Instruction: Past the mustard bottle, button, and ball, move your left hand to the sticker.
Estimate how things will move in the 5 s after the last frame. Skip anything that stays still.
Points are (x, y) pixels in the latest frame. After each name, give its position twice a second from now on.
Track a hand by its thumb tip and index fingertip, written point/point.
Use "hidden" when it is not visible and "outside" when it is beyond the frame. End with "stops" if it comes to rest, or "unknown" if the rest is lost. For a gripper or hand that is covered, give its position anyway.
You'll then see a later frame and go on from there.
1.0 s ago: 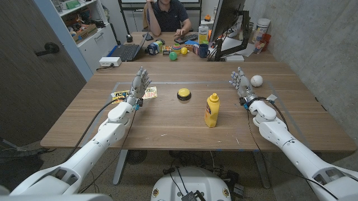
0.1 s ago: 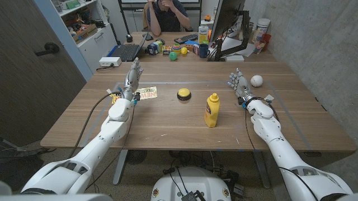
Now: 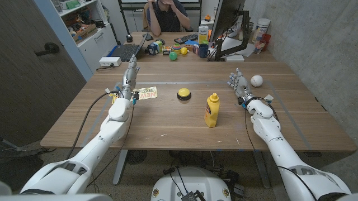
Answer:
left robot hand: (136, 58)/(134, 54) (128, 50)/(122, 43) (128, 47)/(118, 36) (131, 50)/(120, 36) (133, 58)/(122, 45) (133, 68)/(124, 57) (136, 77)/(129, 69) (139, 85)/(133, 76) (138, 89)/(135, 79) stops
human hand on the right: (163, 2)/(162, 0) (169, 4)/(167, 2) (167, 4)/(166, 2) (168, 4)/(167, 2) (169, 6)/(167, 3) (173, 19)/(171, 18) (178, 31)/(176, 32) outside outside (176, 25)/(173, 26) (178, 31)/(175, 33)

